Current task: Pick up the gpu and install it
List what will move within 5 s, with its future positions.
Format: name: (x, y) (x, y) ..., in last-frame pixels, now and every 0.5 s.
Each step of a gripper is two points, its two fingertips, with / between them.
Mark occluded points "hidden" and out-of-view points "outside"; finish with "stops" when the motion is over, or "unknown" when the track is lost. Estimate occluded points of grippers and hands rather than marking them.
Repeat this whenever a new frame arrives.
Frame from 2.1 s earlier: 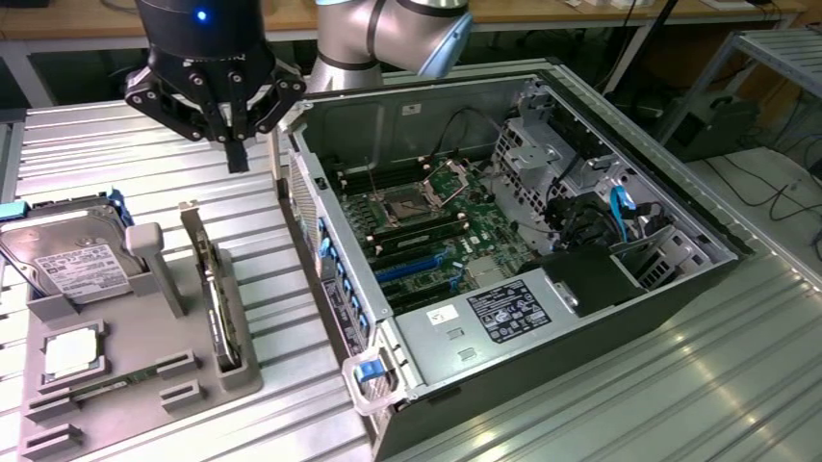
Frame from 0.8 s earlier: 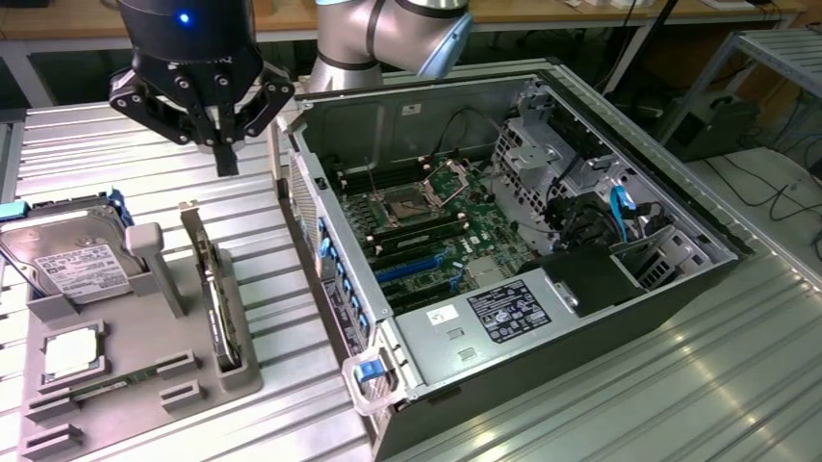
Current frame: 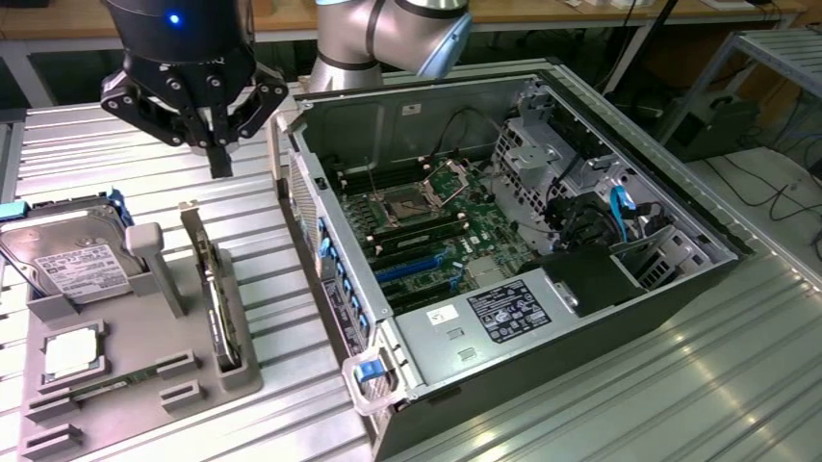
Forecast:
gripper: (223, 170)/(222, 170) (219, 171)/(219, 171) (216, 172)/(216, 172) (214, 173)/(213, 173) (210, 173)/(210, 174) (207, 174)/(207, 174) (203, 176)/(202, 176) (198, 177)/(197, 177) (194, 178)/(193, 178) (189, 179)/(188, 180) (185, 181)/(184, 181)

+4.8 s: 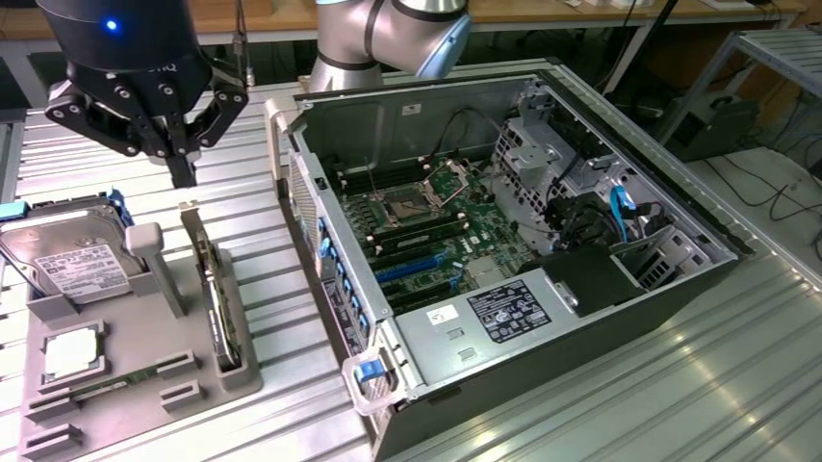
gripper: (186, 180)/(186, 180) (182, 181)/(181, 181) (176, 183)/(175, 183) (172, 184)/(171, 184) (171, 184)/(171, 184) (171, 184)/(171, 184) (171, 184)/(171, 184) (188, 184)/(154, 189) (203, 182)/(137, 193) stops

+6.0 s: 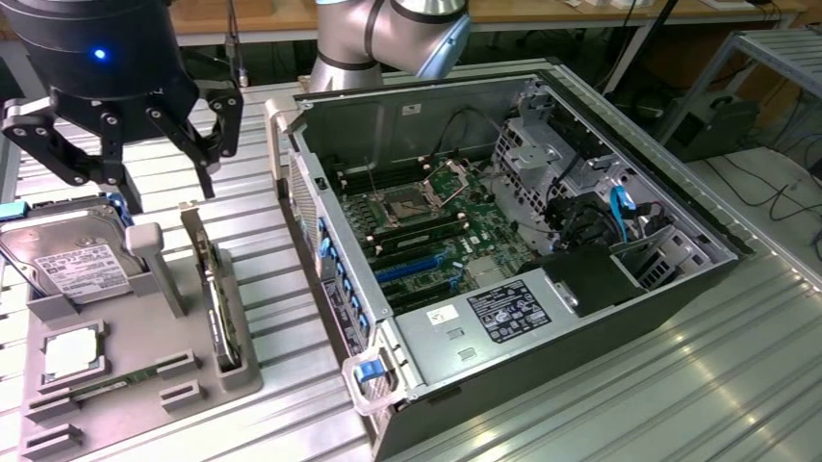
gripper: (205, 192)/(141, 206) (206, 194)/(142, 208) (206, 196)/(143, 210) (207, 198)/(144, 212) (208, 201)/(145, 215) (209, 203)/(146, 218) (209, 206)/(147, 220) (210, 208)/(148, 223) (211, 210)/(149, 225) (212, 214)/(151, 229) (214, 221)/(154, 236)

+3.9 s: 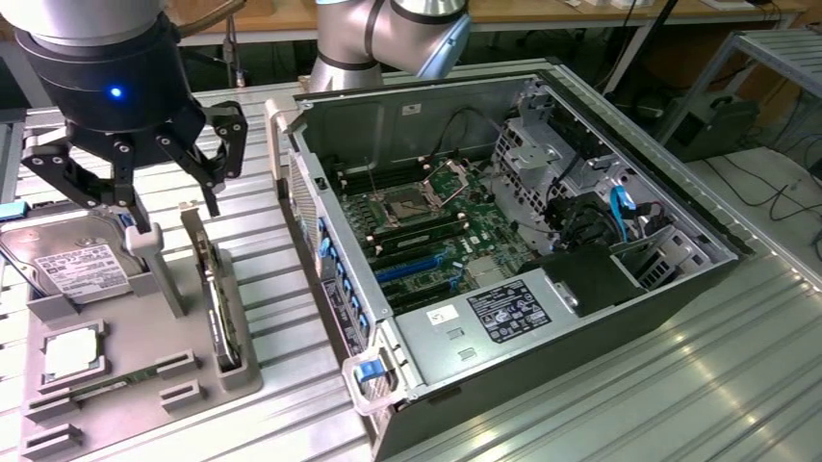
gripper: (211, 210)/(149, 225) (211, 212)/(150, 227) (213, 220)/(154, 235) (217, 235)/(158, 253) (219, 244)/(161, 263) (221, 253)/(164, 274) (222, 255)/(165, 275) (222, 256)/(166, 277) stops

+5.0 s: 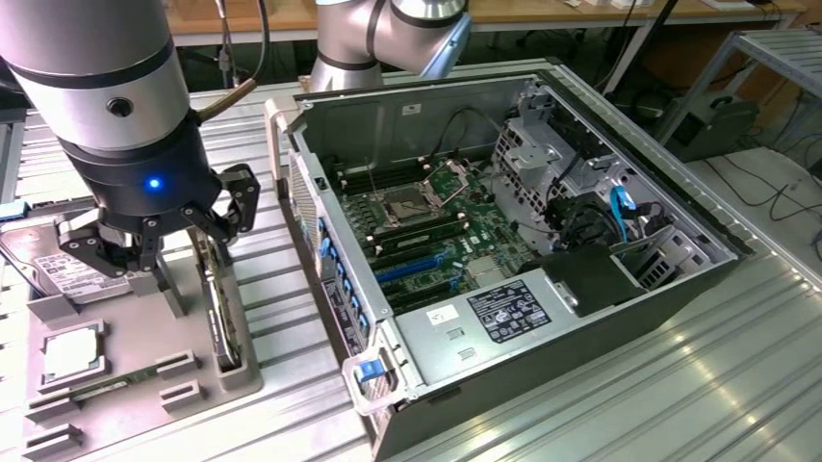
gripper: (223, 260)/(167, 282) (224, 262)/(168, 284) (224, 264)/(169, 286) (224, 265)/(169, 287) (225, 267)/(170, 289) (225, 269)/(170, 291) (226, 270)/(171, 293) (226, 272)/(172, 294) stops

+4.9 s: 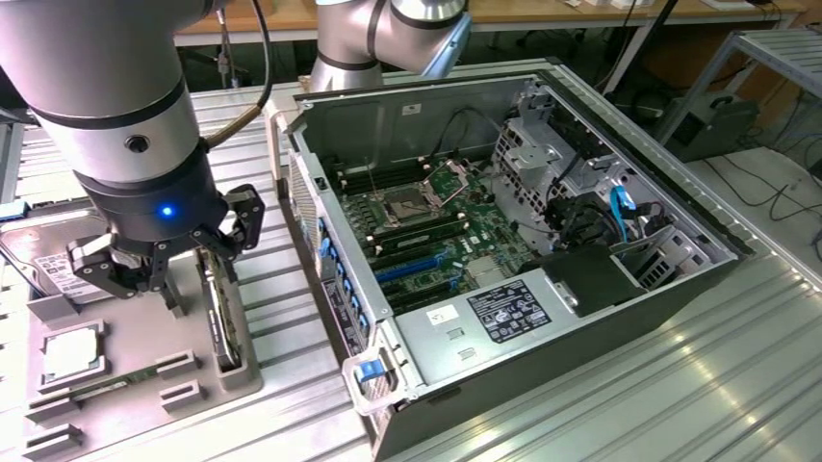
gripper: (228, 276)/(175, 299) (229, 278)/(175, 301) (229, 279)/(176, 303) (230, 281)/(177, 305) (231, 284)/(178, 308) (232, 286)/(179, 309) (233, 287)/(181, 311) (234, 289)/(182, 313) stops

